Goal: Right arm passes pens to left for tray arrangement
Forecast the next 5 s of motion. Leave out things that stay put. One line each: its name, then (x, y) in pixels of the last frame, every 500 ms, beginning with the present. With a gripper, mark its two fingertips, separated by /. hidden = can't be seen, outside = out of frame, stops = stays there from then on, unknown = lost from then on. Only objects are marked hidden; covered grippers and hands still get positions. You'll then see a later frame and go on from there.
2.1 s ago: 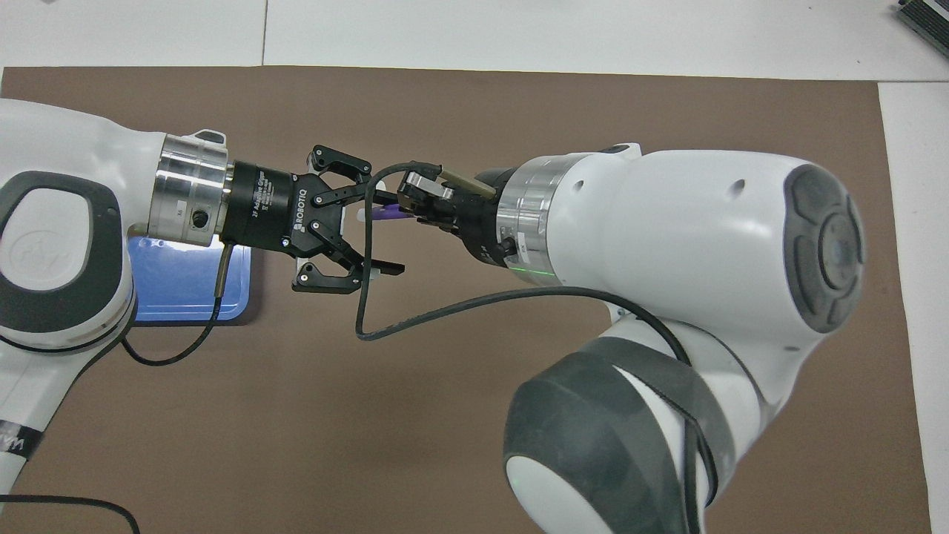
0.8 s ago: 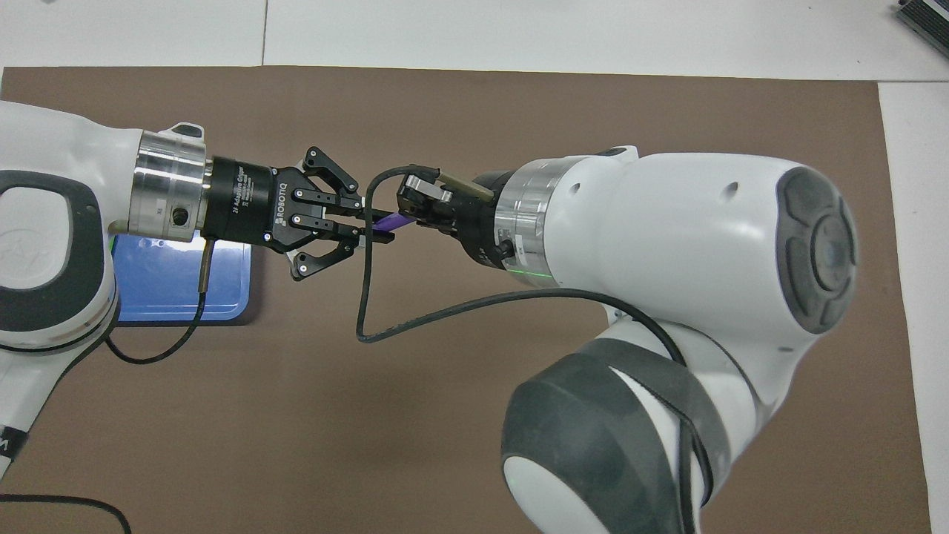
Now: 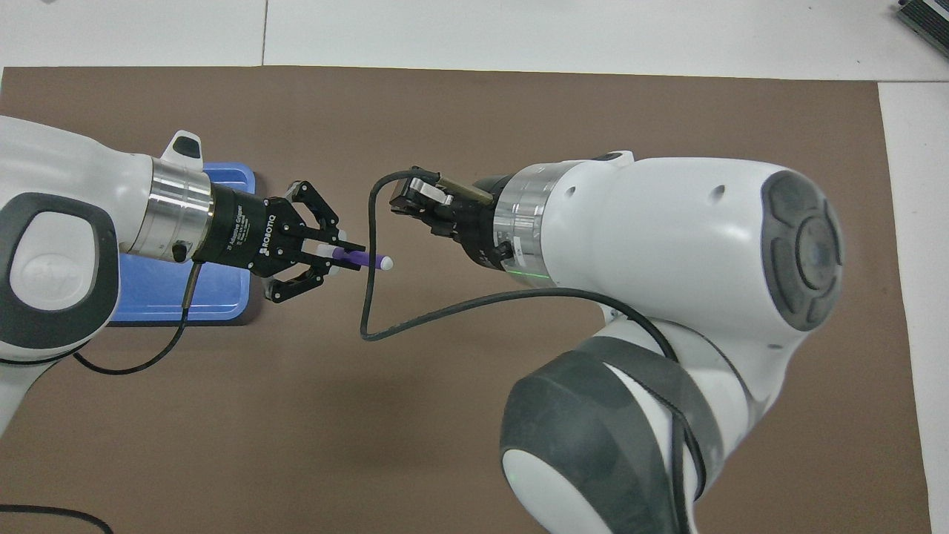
purple pen: (354, 257) (303, 297) (215, 286) (185, 269) (158, 259) (151, 250) stops
robot's left gripper: (340, 259)/(336, 271) (306, 282)/(298, 291) (222, 279)/(212, 282) (192, 264)/(181, 264) (161, 255)/(151, 254) stops
robot's right gripper: (452, 220)/(401, 190) (547, 206)/(482, 178) (673, 196)/(610, 189) (732, 200)/(672, 211) (712, 216)/(671, 228) (704, 217)/(668, 231) (696, 218)/(666, 232) (694, 225)/(667, 237) (694, 227)/(680, 233) (695, 227)/(684, 231) (702, 223)/(691, 228)

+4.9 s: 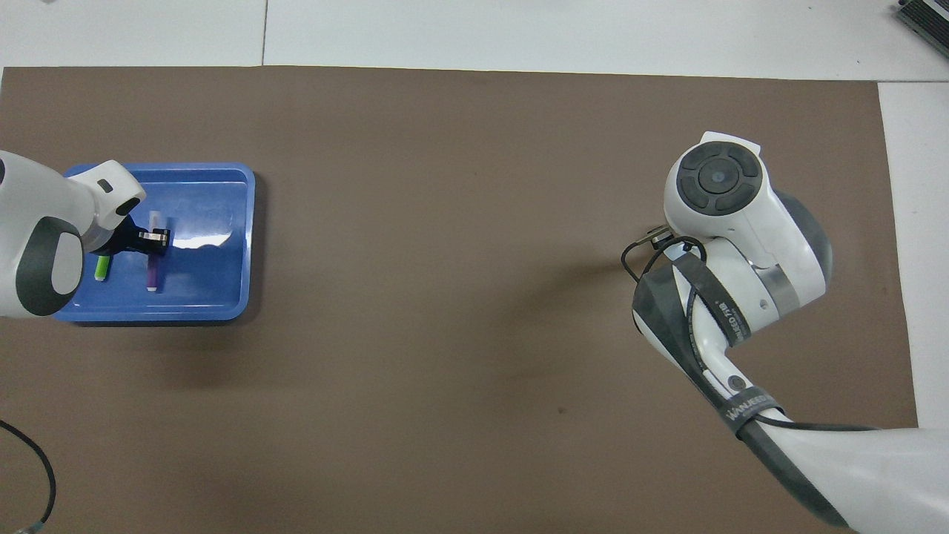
yellow pen: hidden hidden hidden (697, 218) (642, 222) (568, 223) (512, 215) (493, 212) (467, 212) (446, 216) (440, 213)
robot's left gripper: (161, 248)/(147, 248) (169, 250)/(146, 250) (180, 240)/(129, 239) (180, 233)/(126, 232) (174, 225)/(119, 223) (193, 231)/(142, 237) (232, 242)/(191, 267) (297, 240)/(272, 287) (361, 230)/(349, 284) (395, 221)/(391, 272) (427, 214)/(428, 265)
robot's right gripper: (700, 225)/(689, 230) (747, 198)/(735, 205) (773, 181)/(761, 191) (723, 202)/(711, 209) (662, 215)/(649, 216) (596, 212)/(586, 208) (541, 211)/(531, 204) (520, 209)/(509, 201) (491, 209)/(481, 200) (470, 215)/(460, 206) (465, 219)/(455, 210)

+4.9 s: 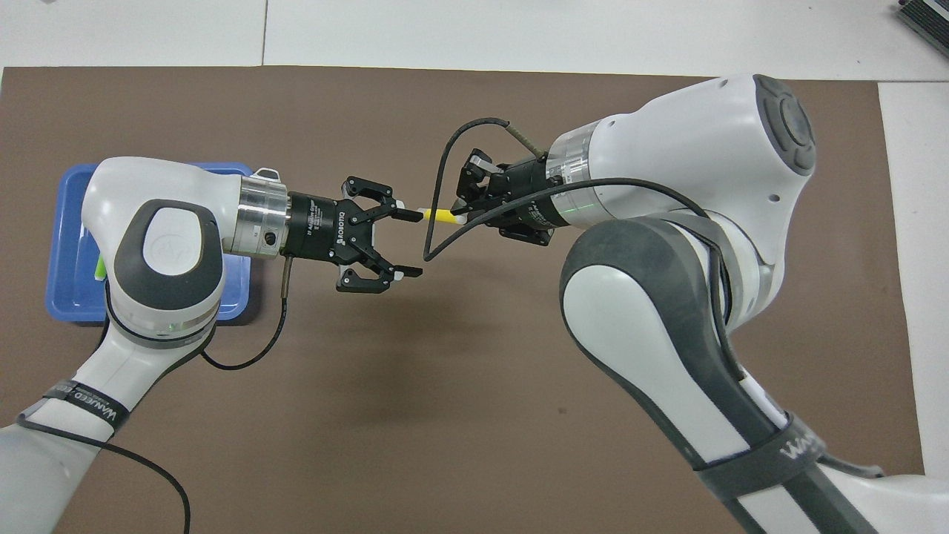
yellow pen: (439, 215) (443, 208) (443, 206) (443, 206) (443, 206) (436, 209) (431, 213) (431, 218) (409, 236) (343, 256) (256, 263)
robot's left gripper: (418, 217)/(417, 268) (423, 204)/(427, 255) (380, 195)/(382, 249) (413, 205)/(403, 254) (410, 193)/(403, 240) (433, 185)/(428, 235) (438, 195)/(435, 228) (434, 204)/(433, 216) (420, 212)/(419, 224) (373, 257)/(370, 266) (258, 251)/(249, 255)
robot's right gripper: (467, 218)/(456, 209) (460, 222)/(450, 213) (460, 222)/(450, 213) (460, 222)/(450, 213) (460, 222)/(450, 213) (451, 222)/(441, 214) (447, 226)/(436, 217) (447, 226)/(436, 217) (444, 227)/(432, 218) (498, 224)/(445, 184) (603, 193)/(543, 173)

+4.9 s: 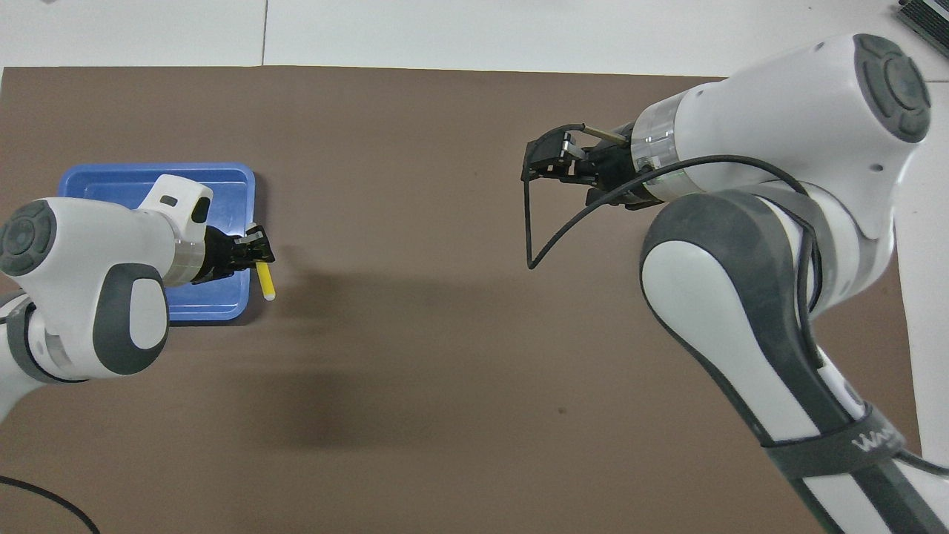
yellow pen: (262, 267) (219, 241) (209, 230) (207, 235) (208, 242) (210, 244) stops
robot's left gripper: (269, 254)/(261, 259) (228, 236)/(219, 237) (216, 226)/(207, 227) (210, 228)/(201, 228) (216, 239)/(207, 240) (226, 239)/(196, 240) (229, 238)/(188, 238) (220, 218)/(169, 219) (207, 205)/(153, 206) (192, 197)/(133, 195) (175, 203)/(109, 200)
robot's right gripper: (587, 197)/(528, 174) (685, 184)/(618, 178) (751, 177)/(678, 182) (804, 168)/(729, 180) (821, 172)/(744, 182) (883, 183)/(805, 182) (871, 183)/(794, 184) (861, 199)/(782, 202) (880, 202)/(802, 202) stops

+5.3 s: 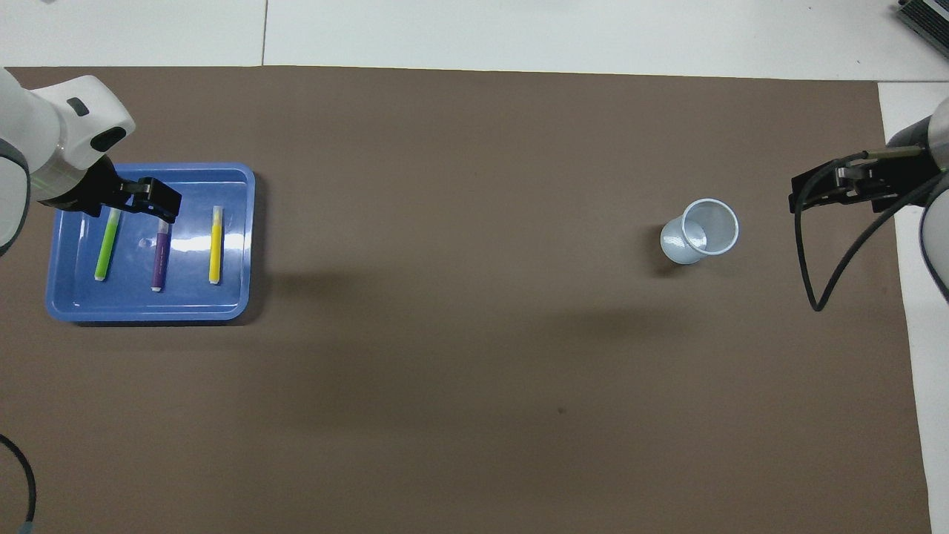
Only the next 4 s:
robot's left gripper: (166, 215)/(95, 210) (165, 218)/(91, 211) (153, 223)/(75, 216) (152, 224)/(73, 217) (140, 221)/(58, 215) (161, 221)/(77, 211) (161, 221)/(76, 210) (161, 221)/(76, 210) (159, 206)/(75, 198)

